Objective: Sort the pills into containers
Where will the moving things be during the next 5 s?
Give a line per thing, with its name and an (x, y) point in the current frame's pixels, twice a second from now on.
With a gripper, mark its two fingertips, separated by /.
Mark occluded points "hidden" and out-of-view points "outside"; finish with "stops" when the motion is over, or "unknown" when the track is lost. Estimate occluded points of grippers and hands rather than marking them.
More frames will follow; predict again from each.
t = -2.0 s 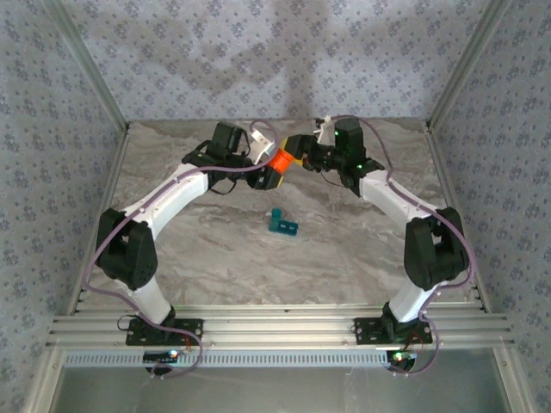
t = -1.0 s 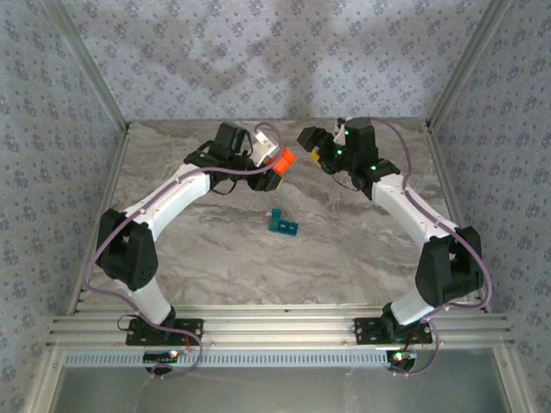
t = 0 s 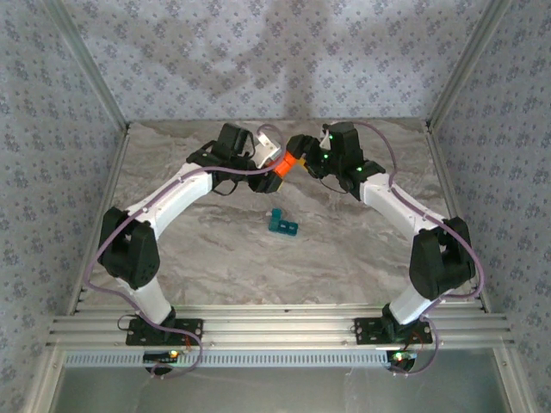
robot's right gripper: (286, 147)/(297, 160) (282, 148)/(293, 161) (283, 149)/(290, 158) (283, 147)/(293, 157) (297, 145)/(308, 161) (285, 144)/(296, 160) (281, 149)/(290, 163) (283, 148)/(289, 156) (297, 139)/(307, 154) (301, 146)/(311, 165) (288, 146)/(298, 163)

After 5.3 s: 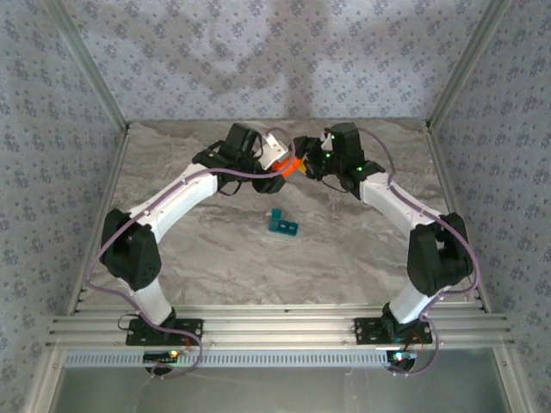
orange pill bottle: (283, 169) (282, 167) (281, 164) (282, 163) (285, 167) (286, 169) (287, 167) (285, 163) (282, 162) (280, 161) (271, 161)
orange bottle cap: (296, 160) (295, 157) (293, 153) (293, 153) (297, 158) (298, 159) (299, 156) (297, 152) (301, 148) (319, 147) (344, 180)
robot's right gripper: (287, 149)/(295, 161) (289, 144)/(295, 151) (297, 138)/(307, 150) (307, 146)/(317, 164) (295, 145)/(305, 162) (288, 146)/(296, 159) (291, 146)/(297, 156) (293, 141)/(298, 147) (293, 137)/(300, 141) (312, 133)/(317, 140) (339, 173)/(350, 181)

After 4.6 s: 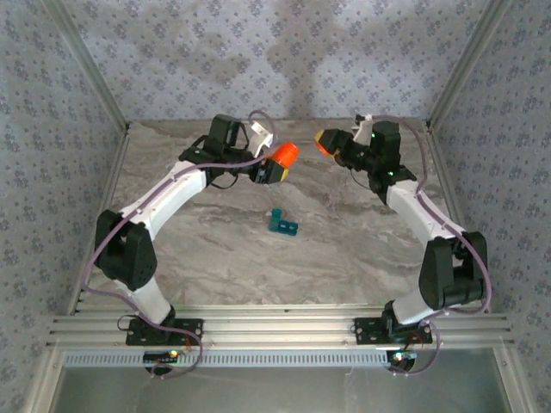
orange pill bottle: (280, 161) (269, 161) (265, 161) (262, 163) (260, 166) (258, 170) (255, 186) (258, 202) (258, 213) (259, 219) (263, 224)
orange bottle cap: (323, 147) (350, 188) (350, 211) (346, 222) (343, 231) stops
robot's left gripper: (278, 165)/(286, 172) (267, 164)/(276, 172) (261, 165)/(271, 172) (258, 168)/(268, 175) (256, 168)/(266, 175) (254, 174)/(264, 181) (249, 190)/(260, 196) (252, 206)/(263, 212) (250, 218)/(262, 223) (250, 224)/(262, 229) (253, 231)/(265, 235)
robot's right gripper: (317, 137)/(323, 144) (343, 181)/(354, 188) (346, 206)/(358, 212) (341, 221)/(354, 225) (336, 222)/(354, 228) (333, 215)/(353, 224) (315, 205)/(336, 212) (299, 215)/(320, 217) (296, 219)/(316, 220) stops

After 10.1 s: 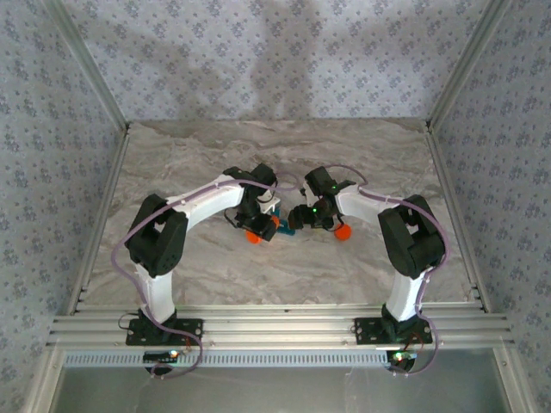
orange pill bottle: (262, 230) (263, 229) (263, 226) (266, 215) (269, 204) (269, 184) (269, 164) (274, 148) (274, 143) stops
orange bottle cap: (343, 231) (343, 231) (343, 231) (343, 231) (343, 231) (343, 231) (343, 231) (343, 231) (343, 231) (342, 230) (341, 216)
robot's left gripper: (254, 233)/(267, 239) (254, 232)/(267, 238) (255, 230)/(268, 236) (258, 228)/(270, 234) (263, 211)/(274, 218) (263, 190)/(274, 198) (264, 166)/(275, 176) (268, 145)/(281, 156) (267, 143)/(280, 153) stops
robot's right gripper: (293, 226)/(312, 226) (293, 226)/(312, 226) (293, 226)/(311, 226) (294, 220)/(313, 222) (303, 207)/(322, 212) (315, 201)/(335, 208) (337, 218)/(358, 225) (337, 230)/(359, 234) (332, 232)/(353, 234) (335, 234)/(349, 235) (334, 225)/(347, 227)

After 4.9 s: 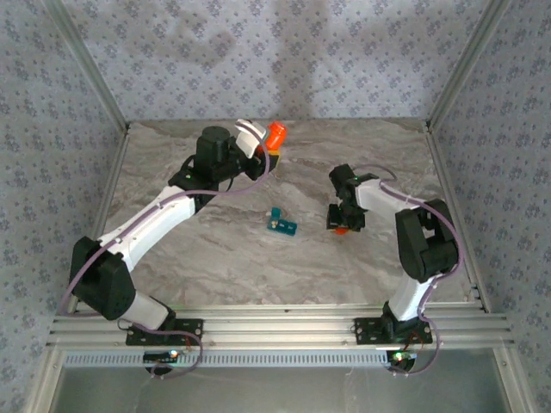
orange pill bottle: (272, 140) (275, 142) (280, 151) (288, 161) (289, 168) (289, 166) (290, 169) (289, 172) (288, 175) stops
orange bottle cap: (341, 226) (340, 177) (343, 139) (329, 141) (308, 155) (306, 158) (304, 159) (303, 163) (302, 167) stops
robot's left gripper: (265, 142)/(277, 152) (267, 143)/(279, 153) (274, 149)/(285, 160) (285, 159)/(293, 172) (287, 165)/(294, 178) (288, 164)/(295, 177) (290, 167)/(295, 180) (289, 173)/(293, 186) (288, 174)/(291, 188) (286, 175)/(289, 190) (284, 178)/(287, 192)
robot's right gripper: (334, 228)/(347, 230) (334, 180)/(347, 183) (339, 139)/(349, 145) (324, 140)/(333, 146) (309, 153)/(317, 158) (306, 159)/(314, 163) (302, 160)/(310, 165) (303, 167)/(309, 172) (301, 169)/(307, 175) (298, 171)/(305, 176) (296, 172)/(302, 178)

